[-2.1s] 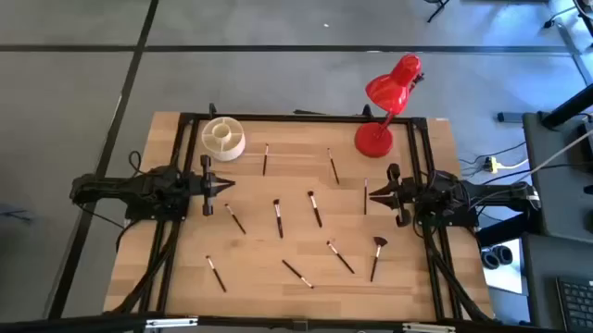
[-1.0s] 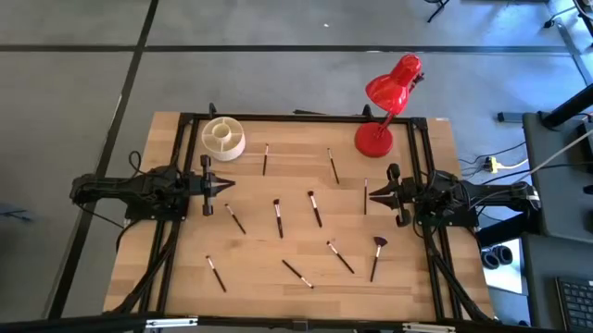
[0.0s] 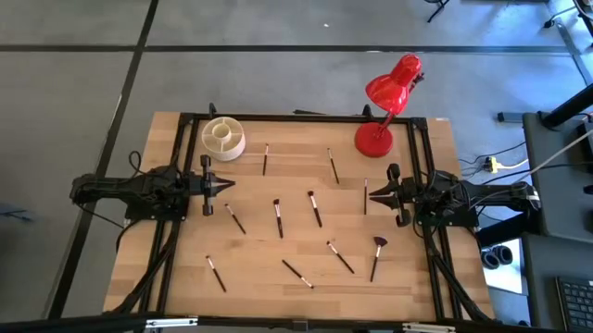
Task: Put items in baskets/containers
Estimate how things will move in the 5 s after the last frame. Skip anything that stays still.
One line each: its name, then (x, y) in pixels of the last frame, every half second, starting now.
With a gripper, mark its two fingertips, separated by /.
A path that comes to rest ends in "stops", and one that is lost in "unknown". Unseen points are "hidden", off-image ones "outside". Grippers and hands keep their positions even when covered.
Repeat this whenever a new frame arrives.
thin black makeup brush: (365, 196) (365, 196) (365, 196) (365, 196) (365, 196) (362, 196) (359, 197) (355, 197) (349, 199) stops
robot's left gripper: (235, 183)/(235, 184) (233, 173)/(233, 174) (214, 162)/(214, 162) (219, 145)/(219, 145) (228, 144)/(229, 144) (238, 149)/(238, 149) (228, 145)/(229, 145) (229, 142)/(230, 142) (232, 141)/(232, 141) stops
robot's right gripper: (369, 199)/(368, 196) (373, 187)/(373, 184) (376, 164)/(376, 162) (368, 171)/(370, 170) (364, 180)/(366, 179) (367, 181)/(369, 181) (358, 184)/(363, 183) (350, 185)/(355, 182) (331, 160)/(336, 157) (328, 161)/(333, 158) (328, 164)/(328, 164)

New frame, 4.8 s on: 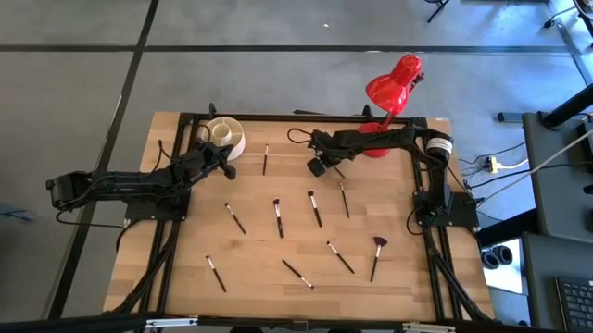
thin black makeup brush: (345, 200) (345, 200) (338, 203) (331, 206) (325, 208) stops
thin black makeup brush: (332, 165) (327, 166) (326, 168) (325, 169) (320, 169) (301, 165) (281, 160) (269, 161) (261, 157) (252, 151) (236, 142)
robot's left gripper: (234, 145)/(234, 146) (234, 143)/(235, 143) (243, 149)/(244, 149) (241, 146)/(241, 146) (241, 145)/(241, 145) (241, 145)/(241, 146) (245, 147)/(247, 154) (258, 152)/(260, 162) (269, 156)/(271, 165) (263, 148)/(264, 150) (226, 111)/(226, 112)
robot's right gripper: (327, 164)/(328, 163) (320, 160)/(320, 160) (303, 153)/(304, 152) (304, 157)/(308, 152) (308, 158)/(309, 156) (295, 153)/(295, 153) (267, 140)/(267, 140) (264, 150)/(264, 150) (263, 152)/(263, 152) (267, 149)/(268, 145) (289, 154)/(293, 147)

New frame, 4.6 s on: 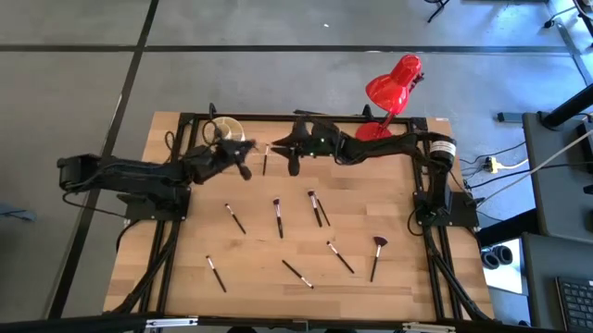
thin black makeup brush: (250, 150) (233, 141) (216, 131) (221, 135) hidden (219, 135) (216, 133) (216, 132) (216, 132) hidden hidden
robot's left gripper: (254, 140)/(255, 140) (221, 112)/(222, 113) (214, 116)/(216, 117) (223, 114)/(231, 117) (259, 136)/(266, 141) (267, 144)/(274, 149) (262, 141)/(269, 145) (269, 147)/(269, 147) (266, 125)/(266, 125) (204, 104)/(204, 104) (185, 101)/(186, 101)
robot's right gripper: (272, 148)/(273, 143) (291, 157)/(294, 150) (291, 158)/(295, 151) (308, 146)/(313, 139) (319, 153)/(324, 147) (323, 155)/(327, 148) (320, 152)/(324, 145) (320, 152)/(325, 145) (321, 152)/(325, 145) (320, 153)/(325, 146) (316, 148)/(320, 141)

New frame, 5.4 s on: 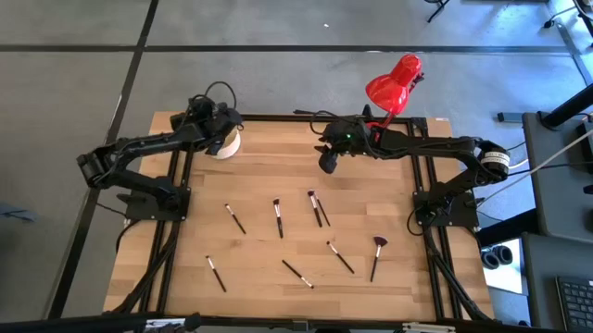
thick black makeup brush: (279, 218) (279, 218) (279, 218) (279, 218) (279, 218) (279, 218) (277, 218) (267, 206) (251, 174) (224, 116) (208, 115)
robot's left gripper: (190, 99)/(190, 99) (198, 104)/(200, 103) (243, 122)/(249, 125) (276, 179)/(282, 184) (273, 195)/(279, 201) (272, 199)/(279, 202) (269, 204)/(277, 207) (270, 198)/(272, 199) (261, 157)/(264, 159) (217, 103)/(221, 103) (200, 105)/(204, 104)
robot's right gripper: (315, 146)/(319, 139) (316, 146)/(320, 139) (322, 142)/(328, 135) (327, 147)/(331, 140) (330, 145)/(334, 138) (332, 147)/(337, 140) (332, 146)/(336, 139) (332, 146)/(336, 139) (331, 145)/(336, 139) (330, 144)/(334, 136) (331, 140)/(336, 133)

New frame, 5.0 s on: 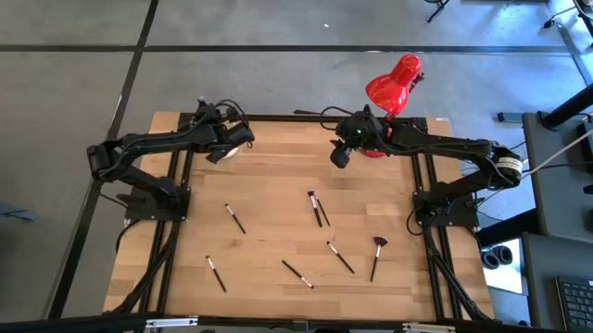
small black makeup brush: (235, 218) (235, 218) (235, 218) (235, 218) (235, 218) (235, 218) (235, 218) (223, 213) hidden hidden hidden
robot's left gripper: (200, 105)/(204, 104) (200, 107)/(205, 106) (217, 112)/(225, 113) (236, 178)/(242, 180) (221, 199)/(230, 200) (221, 207)/(231, 206) (225, 207)/(232, 207) (225, 204)/(226, 204) (222, 151)/(224, 151) (196, 107)/(197, 106) (198, 104)/(199, 103)

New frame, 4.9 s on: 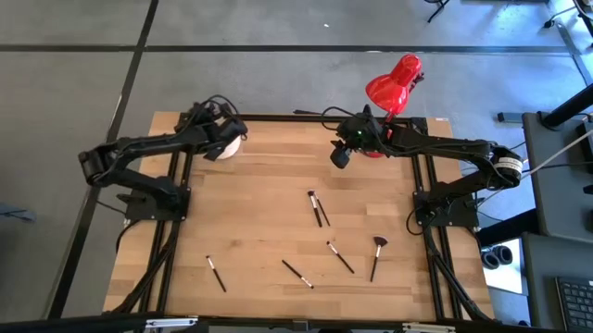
robot's left gripper: (196, 104)/(197, 103) (201, 105)/(203, 104) (239, 124)/(243, 127) (211, 208)/(214, 209) (216, 238)/(216, 242) (208, 249)/(205, 257) (210, 255)/(205, 262) (202, 259)/(201, 261) (220, 215)/(220, 215) (227, 143)/(227, 143) (205, 106)/(205, 106)

